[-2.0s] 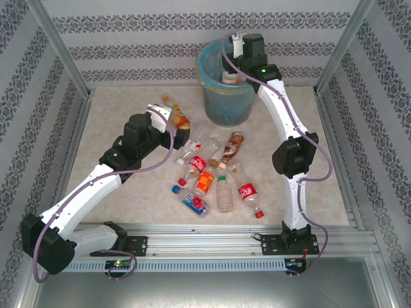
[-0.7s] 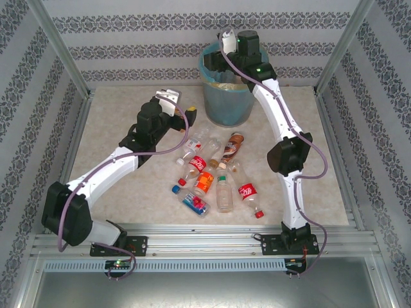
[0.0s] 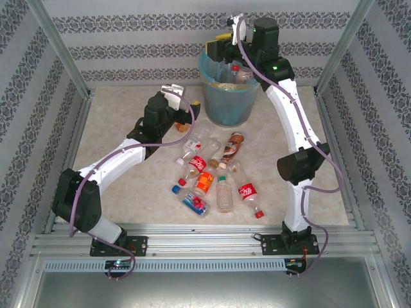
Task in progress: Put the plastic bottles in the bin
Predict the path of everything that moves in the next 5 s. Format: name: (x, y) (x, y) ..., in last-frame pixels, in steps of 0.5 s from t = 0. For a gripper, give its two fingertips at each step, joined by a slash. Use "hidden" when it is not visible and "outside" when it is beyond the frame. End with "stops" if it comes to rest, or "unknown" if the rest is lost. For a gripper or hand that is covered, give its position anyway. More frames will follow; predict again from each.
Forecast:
robot's left gripper: (172, 94)/(195, 102) (173, 102)/(195, 112) (164, 117)/(186, 123) (148, 127)/(169, 124) (147, 134)/(166, 128) (151, 136)/(170, 131) (158, 126)/(174, 120) (166, 119)/(183, 114) (172, 123)/(188, 120) (170, 125)/(186, 124) (168, 126)/(183, 126)
robot's right gripper: (207, 44)/(217, 40) (217, 57)/(228, 51) (227, 63)/(240, 55) (207, 79)/(220, 65) (182, 114)/(188, 96) (181, 128)/(186, 114) stops

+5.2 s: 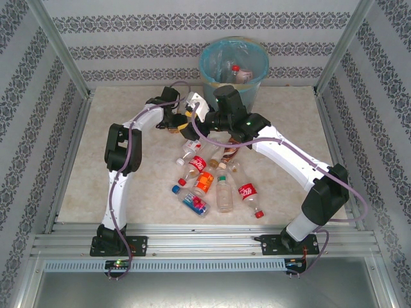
large orange soda bottle with yellow cap: (172, 116) (168, 114) (156, 90) (157, 80) (190, 94) (199, 106) (201, 111) (200, 109) (213, 87) (236, 51) (231, 56)
robot's left gripper: (169, 126)/(182, 126) (166, 125)/(178, 125) (157, 108)/(170, 108) (158, 101)/(171, 105) (188, 107)/(196, 121) (197, 115)/(203, 132) (197, 120)/(203, 136) (196, 117)/(202, 133) (191, 104)/(204, 128) (192, 104)/(208, 122) (199, 104)/(213, 120)
robot's right gripper: (179, 129)/(186, 116) (179, 129)/(186, 116) (176, 129)/(183, 114) (181, 113)/(191, 98) (207, 84)/(218, 73) (209, 84)/(218, 73) (209, 84)/(216, 75) (205, 82)/(208, 78) (213, 69)/(218, 66) (244, 25)/(253, 22) (229, 30)/(236, 28)

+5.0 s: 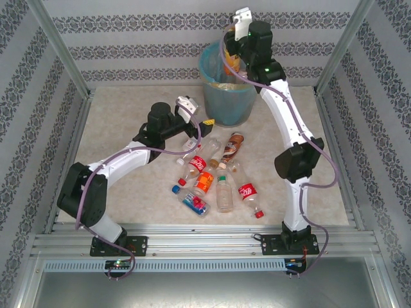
large orange soda bottle with yellow cap: (231, 56) (231, 65) (224, 66) (222, 66) (222, 66) (221, 67) (221, 75) (222, 85) (222, 90) stops
robot's right gripper: (229, 30)/(237, 27) (227, 40)/(233, 38) (222, 42)/(228, 40) (211, 41)/(218, 38) (218, 44)/(224, 41) (218, 45)/(224, 43) (219, 51)/(225, 49) (222, 68)/(227, 67) (218, 69)/(226, 66) (215, 64)/(225, 61) (218, 71)/(222, 70)

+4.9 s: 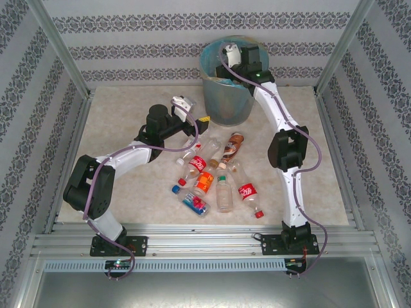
blue-label bottle with blue cap: (192, 201) (192, 201) (192, 201) (192, 201) (192, 201) (193, 201) (178, 200) (171, 202) (167, 198) (172, 152) (184, 146)
robot's left gripper: (194, 103)/(208, 117) (193, 105)/(208, 118) (182, 105)/(198, 114) (176, 167)/(194, 169) (179, 203)/(199, 202) (183, 201)/(204, 200) (166, 202)/(189, 202) (163, 207)/(184, 207) (165, 207)/(176, 207) (162, 158)/(174, 162) (182, 150)/(189, 160)
robot's right gripper: (218, 70)/(222, 69) (216, 64)/(228, 60) (215, 48)/(232, 41) (228, 100)/(247, 93) (240, 106)/(259, 99) (242, 108)/(261, 101) (241, 111)/(260, 105) (238, 112)/(257, 106) (232, 111)/(250, 105) (209, 108)/(223, 95) (186, 143)/(192, 121)

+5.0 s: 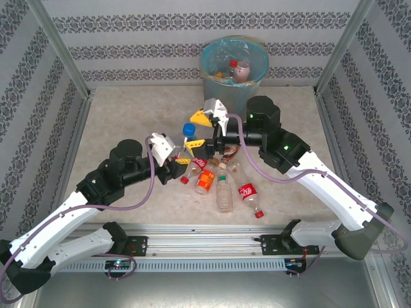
blue-label bottle with blue cap: (184, 146) (186, 151) (189, 144) (216, 73) (241, 53) (238, 75) (236, 88) stops
robot's left gripper: (182, 150)/(189, 160) (186, 155)/(192, 165) (174, 141)/(191, 164) (182, 114)/(205, 131) (182, 110)/(207, 123) (176, 117)/(200, 129) (175, 120)/(199, 132) (179, 122)/(202, 134) (184, 122)/(207, 134) (195, 123)/(215, 134) (205, 131)/(223, 143)
robot's right gripper: (186, 143)/(191, 121) (186, 144)/(188, 135) (189, 133)/(191, 129) (222, 47)/(228, 43) (239, 38)/(245, 36) (236, 64)/(241, 63) (234, 72)/(239, 71) (228, 63)/(241, 61) (225, 59)/(233, 58) (234, 63)/(245, 60) (262, 109)/(274, 108)

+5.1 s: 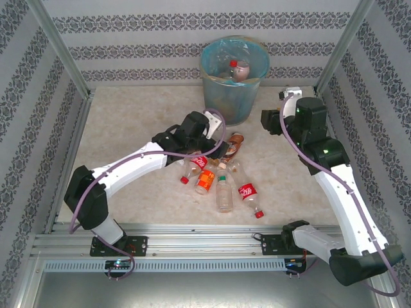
clear Coca-Cola bottle with red cap: (245, 188) (245, 188) (245, 188) (245, 188) (245, 188) (245, 188) (245, 188) (245, 188) (252, 189) (262, 185) (270, 183)
robot's left gripper: (208, 134)/(225, 145) (222, 155)/(235, 169) (230, 172)/(241, 186) (229, 171)/(240, 184) (228, 164)/(240, 176) (225, 160)/(237, 168) (232, 161)/(234, 179) (250, 172)/(240, 189) (257, 176)/(246, 192) (260, 175)/(252, 188) (268, 171)/(263, 182)
robot's right gripper: (264, 111)/(276, 110) (273, 126)/(285, 125) (278, 129)/(291, 129) (277, 130)/(290, 130) (271, 124)/(284, 123) (273, 118)/(286, 117) (276, 116)/(290, 114) (282, 111)/(296, 108) (284, 110)/(299, 107) (284, 111)/(300, 108) (290, 113)/(307, 110)

